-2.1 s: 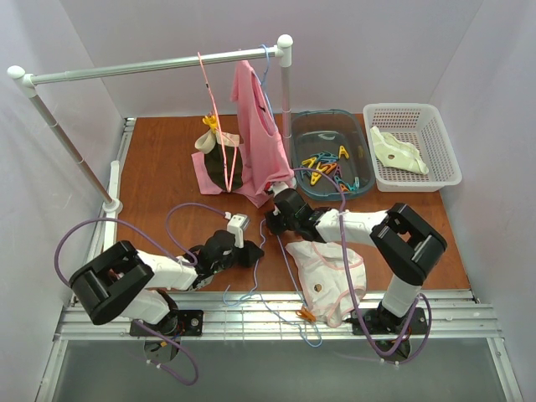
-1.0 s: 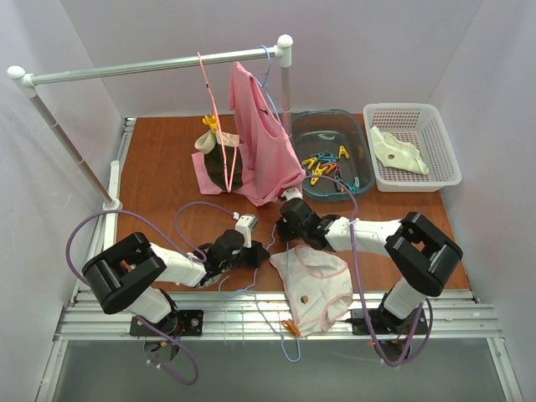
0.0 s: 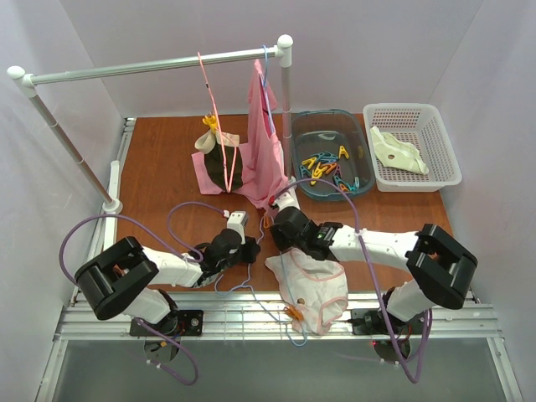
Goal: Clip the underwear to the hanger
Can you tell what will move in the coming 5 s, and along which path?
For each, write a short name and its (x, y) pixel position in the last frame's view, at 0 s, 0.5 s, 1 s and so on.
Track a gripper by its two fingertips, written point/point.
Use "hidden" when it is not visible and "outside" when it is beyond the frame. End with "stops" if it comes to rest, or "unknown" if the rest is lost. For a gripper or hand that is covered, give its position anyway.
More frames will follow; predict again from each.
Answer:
orange clothespin: (294, 313) (291, 315) (290, 316) (288, 319) stops
orange clothespin: (268, 221) hidden hidden (265, 226) (265, 225) (265, 229) (265, 231) (265, 235) (266, 244) stops
right gripper: (271, 225)/(273, 235) (263, 216)/(265, 226) (259, 212)/(262, 223) (261, 215)/(264, 226) (269, 218)/(271, 229) (272, 216)/(276, 229) (265, 219)/(270, 231) (260, 219)/(265, 231) (264, 231)/(269, 243) (279, 239)/(285, 253) (288, 252)/(295, 267)

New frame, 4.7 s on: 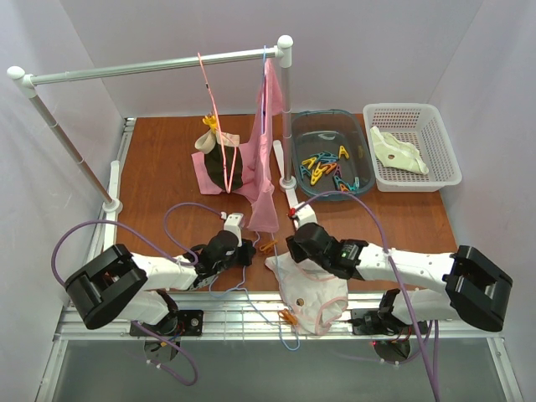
white underwear with pink trim: (312, 287) (307, 293) (308, 293) (311, 294) (318, 296) (319, 296) (318, 296) (317, 294) (317, 293) (316, 291) (315, 286)
light blue wire hanger: (265, 287) (260, 290) (261, 291) (261, 291) (261, 291) (261, 291) (261, 288) (261, 284) (261, 283) (261, 280) (261, 276)
orange clothespin: (288, 317) (282, 322) (282, 323) (281, 323) (281, 323) (281, 323) (281, 319) (281, 315) (281, 314) (282, 310) (282, 306)
orange clothespin: (268, 246) (266, 245) (268, 244) (270, 243) (271, 241) (272, 240) (271, 237) (271, 234) (271, 233) hidden hidden
left gripper: (255, 249)/(253, 255) (255, 250)/(252, 255) (256, 250)/(254, 256) (258, 249)/(255, 255) (260, 246)/(258, 253) (262, 241)/(259, 247) (263, 240)/(260, 246) (266, 232)/(263, 239) stops
right gripper: (287, 242)/(294, 257) (289, 259)/(296, 273) (287, 256)/(294, 268) (290, 254)/(297, 265) (301, 252)/(306, 264) (298, 253)/(303, 266) (290, 254)/(294, 264) (285, 252)/(289, 262) (284, 252)/(288, 261) (283, 249)/(287, 258) (281, 243)/(286, 253)

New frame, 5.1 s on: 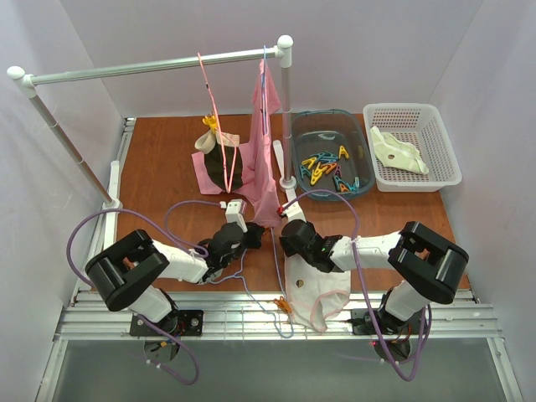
white underwear with pink trim: (315, 286) (315, 286) (315, 286) (315, 286) (314, 285) (312, 282) (311, 277) (312, 271) stops
orange clothespin: (282, 305) (282, 305) (282, 305) (282, 305) (282, 305) (282, 304) (284, 300) (288, 295) stops
right gripper: (281, 242)/(286, 252) (281, 242)/(286, 252) (281, 242)/(286, 252) (281, 242)/(286, 252) (279, 241)/(284, 252) (276, 238)/(281, 248) (273, 230)/(277, 240) (273, 225)/(277, 235) (278, 224)/(282, 235) (273, 220)/(278, 232) (268, 219)/(274, 232)

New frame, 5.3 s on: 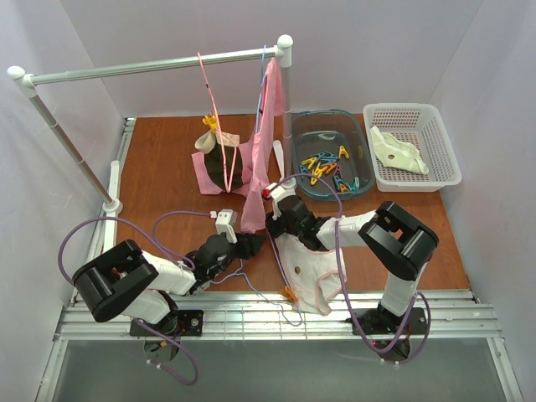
light blue wire hanger: (263, 270) (256, 269) (258, 269) (266, 269) (270, 276) (270, 276) (272, 278) (274, 281) stops
orange clothespin: (289, 294) (281, 296) (283, 295) (294, 292) (302, 292) (303, 293) (307, 295) (312, 297) stops
left gripper: (265, 236)/(262, 243) (261, 239)/(258, 246) (257, 241)/(254, 247) (250, 242)/(248, 248) (249, 243)/(247, 250) (243, 250)/(241, 257) (246, 252)/(243, 258) (248, 253)/(245, 259) (248, 251)/(245, 258) (254, 252)/(251, 259) (258, 248)/(255, 255)
right gripper: (266, 219)/(272, 232) (265, 219)/(271, 232) (265, 218)/(271, 231) (263, 217)/(269, 230) (243, 232)/(249, 243) (229, 240)/(235, 251) (238, 246)/(244, 257) (246, 251)/(253, 262) (252, 266)/(262, 280) (272, 258)/(280, 271) (273, 259)/(280, 271)

